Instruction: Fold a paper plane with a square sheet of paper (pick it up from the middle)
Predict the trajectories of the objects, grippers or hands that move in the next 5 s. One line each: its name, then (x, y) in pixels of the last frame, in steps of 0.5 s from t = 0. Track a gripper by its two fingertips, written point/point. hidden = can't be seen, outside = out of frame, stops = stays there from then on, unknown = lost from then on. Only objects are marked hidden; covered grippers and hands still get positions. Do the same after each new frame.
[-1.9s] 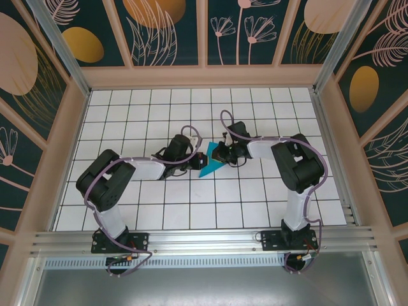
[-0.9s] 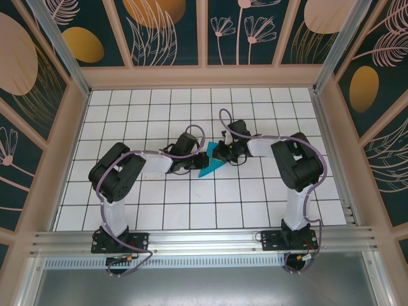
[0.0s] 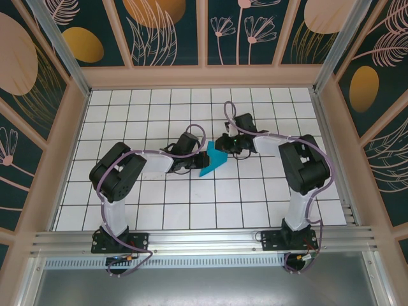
robot's left gripper: (208, 162)/(208, 162) (207, 162)/(208, 162) (208, 162)/(208, 162) (208, 161)/(208, 161) (208, 163)/(210, 163) (205, 168)/(208, 167) (207, 169)/(209, 169) (207, 172)/(209, 171) (207, 173)/(208, 173) (208, 165)/(210, 164) (212, 151)/(214, 151)
robot's right gripper: (215, 147)/(216, 148) (224, 141)/(225, 142) (219, 136)/(220, 136) (215, 155)/(216, 155) (215, 154)/(215, 155) (214, 154)/(214, 154) (214, 154)/(214, 154) (214, 154)/(214, 154) (214, 154)/(214, 154) (214, 153)/(214, 153) (213, 150)/(213, 150)

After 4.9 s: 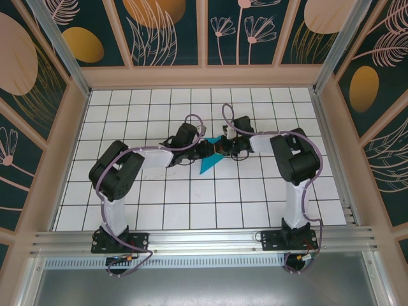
robot's left gripper: (213, 150)/(214, 150) (208, 161)/(209, 160) (206, 164)/(207, 164) (204, 171)/(205, 171) (203, 174)/(204, 174) (200, 174)/(200, 174) (205, 165)/(206, 165) stops
robot's right gripper: (213, 150)/(213, 151) (213, 150)/(213, 150) (213, 150)/(213, 150) (213, 150)/(213, 150) (213, 150)/(213, 150) (213, 150)/(213, 150) (213, 150)/(213, 150) (213, 149)/(214, 149) (207, 156)/(207, 156) (207, 159)/(207, 159) (210, 149)/(210, 149)

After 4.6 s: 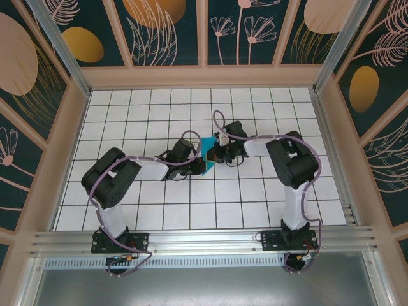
robot's left gripper: (204, 168)/(205, 168) (205, 168)/(205, 168) (205, 168)/(205, 168) (205, 168)/(205, 168) (207, 157)/(208, 157) (209, 162)/(210, 162) (205, 171)/(206, 171) (204, 173)/(205, 173) (196, 170)/(199, 171) (175, 151)/(194, 148) (167, 147)/(187, 143)
robot's right gripper: (207, 158)/(207, 159) (211, 147)/(211, 147) (222, 134)/(222, 135) (209, 144)/(209, 144) (208, 147)/(208, 147) (208, 147)/(209, 147) (208, 148)/(208, 148) (209, 147)/(209, 147) (208, 144)/(211, 145) (212, 134)/(219, 139) (211, 140)/(217, 144)

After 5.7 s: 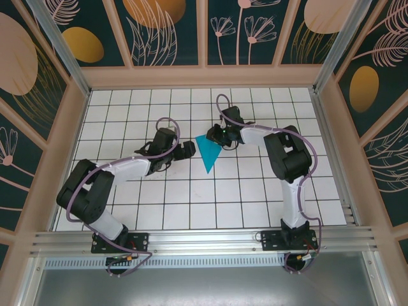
blue folded paper: (208, 149) (210, 144) (212, 139) (208, 128) (204, 126) (204, 126) (199, 130) (186, 137) (185, 144) stops
robot's left gripper: (174, 151)/(191, 147) (186, 149)/(197, 145) (183, 145)/(197, 139) (194, 142)/(201, 135) (198, 141)/(202, 135) (200, 134)/(200, 133) (195, 133)/(196, 133) (178, 132)/(179, 132) (183, 148)/(191, 149) (163, 139)/(182, 135) (137, 150)/(155, 140)
robot's right gripper: (208, 137)/(212, 139) (206, 140)/(207, 140) (212, 129)/(212, 129) (208, 117)/(208, 117) (205, 115)/(205, 115) (203, 115)/(204, 116) (217, 114)/(225, 122) (232, 126)/(248, 136) (239, 132)/(255, 142) (216, 141)/(228, 146) (175, 146)/(181, 147)

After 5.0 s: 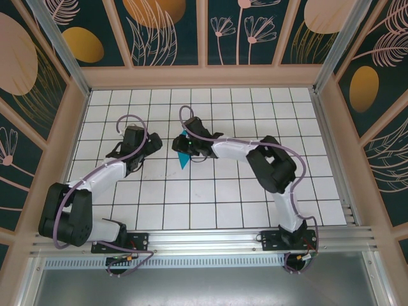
blue folded paper: (187, 145) (187, 145) (204, 149) (208, 150) (208, 151) (210, 152) (212, 152) stops
robot's left gripper: (137, 150)/(155, 140) (136, 150)/(154, 139) (138, 150)/(157, 140) (149, 149)/(166, 139) (153, 148)/(169, 139) (161, 149)/(175, 140) (183, 157)/(193, 149) (198, 159)/(206, 152) (202, 160)/(211, 152) (206, 158)/(214, 151) (210, 155)/(211, 155)
robot's right gripper: (175, 146)/(180, 148) (172, 151)/(177, 152) (191, 158)/(195, 157) (196, 149)/(201, 150) (195, 151)/(201, 151) (209, 152)/(214, 152) (218, 152)/(222, 154) (221, 156)/(225, 158) stops

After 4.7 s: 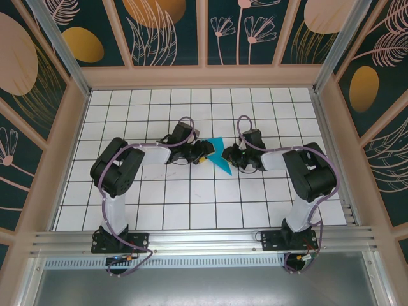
blue folded paper: (215, 153) (212, 153) (207, 153) (202, 151) (201, 149) (200, 149) (198, 148) (196, 147) (196, 147) (197, 148) (199, 150)
robot's left gripper: (208, 157)/(214, 152) (209, 156)/(209, 156) (197, 155)/(197, 155) (198, 154)/(198, 153) (198, 152)/(198, 152) (197, 153)/(198, 153) (183, 145)/(191, 137) (171, 145)/(180, 136) (174, 149)/(182, 141) (179, 150)/(186, 144) (188, 151)/(193, 148)
robot's right gripper: (223, 156)/(225, 158) (220, 152)/(227, 155) (212, 151)/(225, 149) (203, 162)/(213, 153) (201, 165)/(207, 158) (202, 160)/(206, 156) (200, 161)/(201, 160) (197, 156)/(197, 156) (199, 153)/(199, 152) (198, 154)/(198, 154) (200, 156)/(200, 156)

